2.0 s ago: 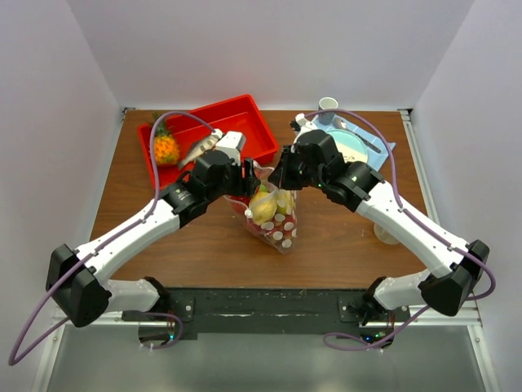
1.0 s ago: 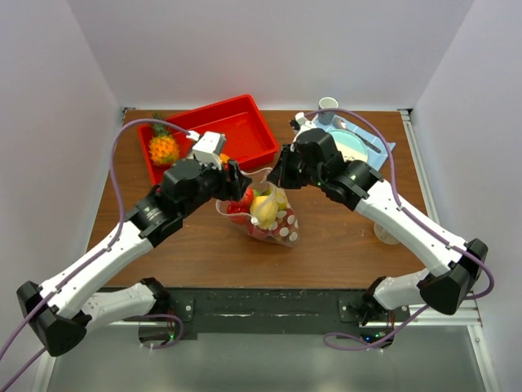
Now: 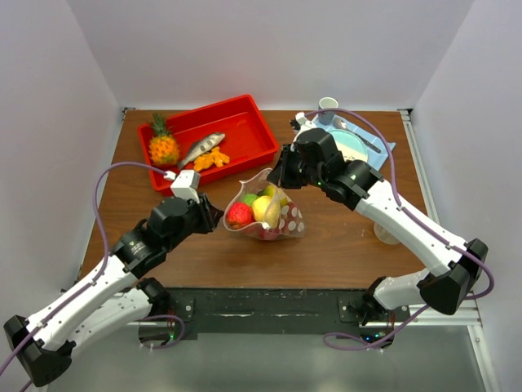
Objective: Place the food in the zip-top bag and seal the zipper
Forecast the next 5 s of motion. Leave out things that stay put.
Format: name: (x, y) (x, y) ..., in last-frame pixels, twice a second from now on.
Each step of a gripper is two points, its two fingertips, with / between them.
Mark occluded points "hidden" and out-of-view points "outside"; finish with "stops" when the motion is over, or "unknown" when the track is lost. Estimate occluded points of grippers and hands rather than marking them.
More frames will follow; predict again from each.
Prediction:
clear polka-dot zip-top bag of fruit: (264, 208) (264, 209) (265, 208) (266, 207) (265, 205) (258, 204) (244, 204) (243, 200) (243, 203) stops
robot's left gripper: (216, 211)/(222, 211) (215, 214)/(222, 215) (217, 221)/(223, 221) (223, 221)/(227, 221) (229, 216)/(230, 216) (230, 204)/(230, 204) (229, 191)/(229, 191) (228, 197)/(228, 197) stops
robot's right gripper: (269, 177)/(269, 177) (269, 177)/(269, 177) (268, 176)/(268, 176) (267, 175)/(267, 175) (265, 177)/(265, 177) (265, 178)/(265, 178) (267, 185)/(267, 185) (256, 169)/(256, 169) (252, 173)/(263, 172) (254, 196)/(272, 188) (260, 220)/(277, 210)

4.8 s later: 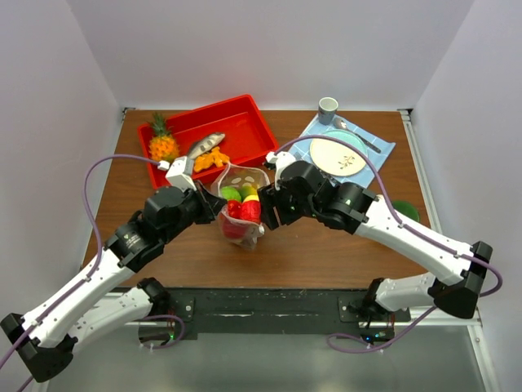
clear polka-dot zip-top bag of fruit: (242, 205) (241, 206) (241, 206) (244, 208) (245, 210) (245, 210) (247, 208) (249, 208) (250, 209) (250, 212) (254, 214)
robot's left gripper: (225, 200)/(225, 200) (226, 201)/(226, 201) (226, 201)/(226, 201) (225, 201)/(225, 201) (225, 201)/(225, 201) (226, 203)/(226, 203) (234, 205)/(234, 205) (237, 205)/(237, 205) (238, 205)/(238, 205) (238, 206)/(238, 206) (248, 214)/(248, 214)
robot's right gripper: (261, 218)/(279, 208) (253, 217)/(272, 206) (251, 204)/(272, 194) (261, 189)/(277, 183) (267, 192)/(282, 188) (268, 191)/(268, 191) (262, 190)/(262, 190) stops

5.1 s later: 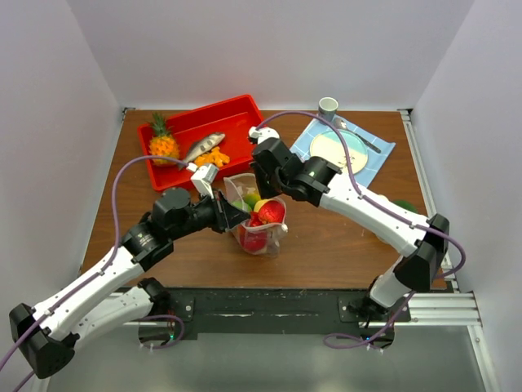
robot's left gripper: (249, 214)/(249, 214) (245, 209)/(245, 209) (236, 205)/(236, 205) (232, 205)/(232, 205) (233, 205)/(233, 205) (233, 205)/(233, 205) (234, 203)/(234, 203) (236, 201)/(236, 201) (241, 196)/(241, 196) stops
robot's right gripper: (261, 187)/(261, 187) (257, 189)/(257, 189) (257, 184)/(271, 178) (279, 208)/(292, 203) (265, 240)/(276, 234) (263, 237)/(272, 232) (270, 219)/(272, 219) (273, 209)/(274, 208) (278, 211)/(280, 210) (274, 216)/(276, 215) (273, 220)/(286, 214)

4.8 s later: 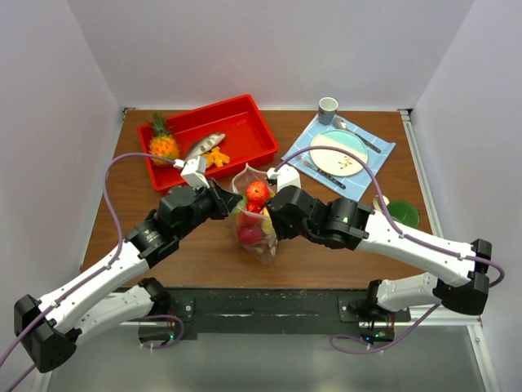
robot's left gripper: (240, 195)/(240, 195) (241, 195)/(241, 195) (245, 195)/(245, 195) (248, 194)/(248, 194) (250, 194)/(250, 194) (252, 194)/(252, 194) (252, 193)/(261, 196) (248, 215)/(257, 220) (222, 201)/(234, 201) (223, 211)/(228, 212) (244, 230)/(244, 230)
robot's right gripper: (274, 224)/(286, 218) (270, 219)/(280, 213) (275, 223)/(285, 218) (274, 229)/(284, 225) (274, 234)/(284, 229) (272, 234)/(280, 231) (279, 231)/(280, 230) (266, 231)/(268, 230) (268, 228)/(270, 227) stops

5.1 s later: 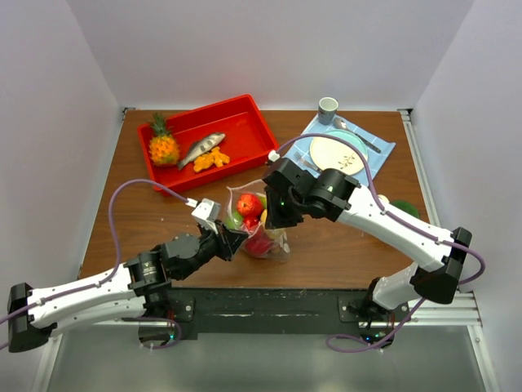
clear polka-dot zip-top bag of fruit: (257, 220) (255, 219) (256, 219) (254, 212) (257, 205) (259, 202) stops
robot's left gripper: (247, 233)/(247, 233) (247, 239)/(248, 239) (249, 250)/(249, 250) (240, 225)/(240, 225) (247, 206)/(251, 208) (249, 219)/(254, 221) (252, 216)/(262, 220) (258, 215)/(266, 218) (262, 215)/(265, 216) (266, 216)/(266, 216) (268, 220)/(268, 220)
robot's right gripper: (268, 225)/(270, 225) (268, 222)/(269, 222) (267, 221)/(269, 221) (264, 220)/(266, 220) (259, 210)/(261, 210) (257, 203)/(259, 204) (261, 206)/(262, 206) (263, 208)/(265, 208) (263, 208)/(265, 209) (263, 208)/(265, 209) (265, 204)/(266, 205)

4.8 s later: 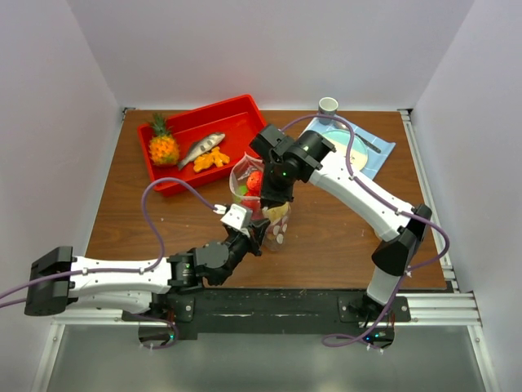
clear polka-dot zip-top bag of fruit: (261, 201) (261, 201) (261, 201) (262, 202) (263, 203) (264, 206) (265, 208) (266, 210) (271, 212) (273, 218) (271, 213)
robot's left gripper: (269, 218)/(269, 218) (257, 217)/(269, 221) (263, 210)/(275, 214) (269, 211)/(269, 211) (272, 213)/(272, 213) (272, 216)/(272, 216) (273, 220)/(273, 220) (271, 223)/(271, 223) (268, 224)/(268, 224) (258, 225)/(258, 225) (252, 225)/(252, 225)
robot's right gripper: (264, 206)/(266, 206) (265, 204)/(266, 205) (264, 205)/(266, 206) (266, 209)/(267, 209) (268, 210)/(270, 210) (269, 212)/(271, 212) (270, 215)/(272, 215) (270, 212)/(272, 212) (273, 206)/(275, 206) (277, 198)/(279, 198) (287, 182)/(289, 183)

